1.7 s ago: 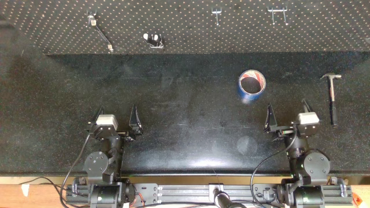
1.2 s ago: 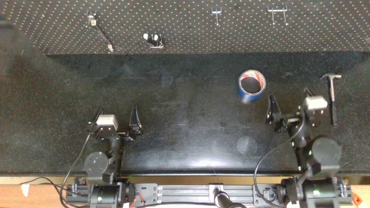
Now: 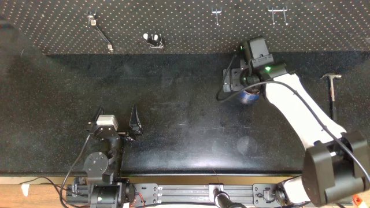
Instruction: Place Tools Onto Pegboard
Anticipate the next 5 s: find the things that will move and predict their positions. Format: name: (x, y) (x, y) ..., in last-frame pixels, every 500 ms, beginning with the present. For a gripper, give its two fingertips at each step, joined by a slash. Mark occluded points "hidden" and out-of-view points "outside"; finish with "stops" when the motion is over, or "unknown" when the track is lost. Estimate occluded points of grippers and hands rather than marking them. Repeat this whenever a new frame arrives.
blue tape roll: (251, 85) (251, 85) (250, 78) (247, 66) (234, 44) (225, 29) (220, 21) (217, 19) (216, 22) stops
robot's right gripper: (224, 78)/(251, 77) (226, 79)/(252, 79) (240, 80)/(241, 80) (232, 58)/(233, 58) (222, 43)/(223, 43) (206, 31)/(207, 31) (204, 22)/(205, 22) (202, 20)/(203, 20) (197, 28)/(207, 24) (204, 33)/(211, 30) (210, 58)/(221, 52)

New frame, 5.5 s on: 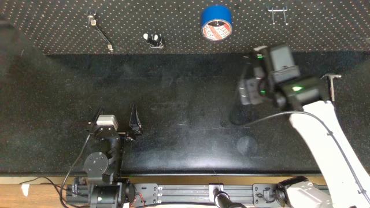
robot's right gripper: (245, 85)/(273, 79) (296, 97)/(325, 100) (304, 102)/(336, 101) (316, 110)/(347, 112) (320, 113)/(349, 114) (320, 113)/(348, 111) (319, 113)/(347, 112) (318, 114)/(347, 113) (327, 112)/(337, 112) (330, 112)/(335, 112) (332, 112)/(333, 112)

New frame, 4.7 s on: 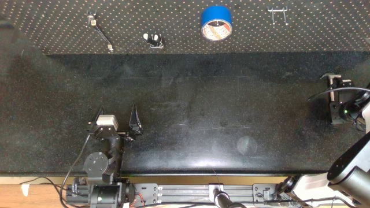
claw hammer with black handle: (332, 98) (329, 94) (342, 80) (309, 46) (289, 33) (279, 31) (278, 29) stops
robot's right gripper: (331, 112)/(335, 112) (331, 108)/(332, 108) (343, 94)/(344, 94) (311, 61)/(312, 61) (288, 52)/(289, 52) (280, 51)/(281, 51) (279, 50)/(280, 50) (271, 53)/(287, 49) (269, 55)/(300, 49) (272, 88)/(301, 87) (272, 97)/(302, 95)

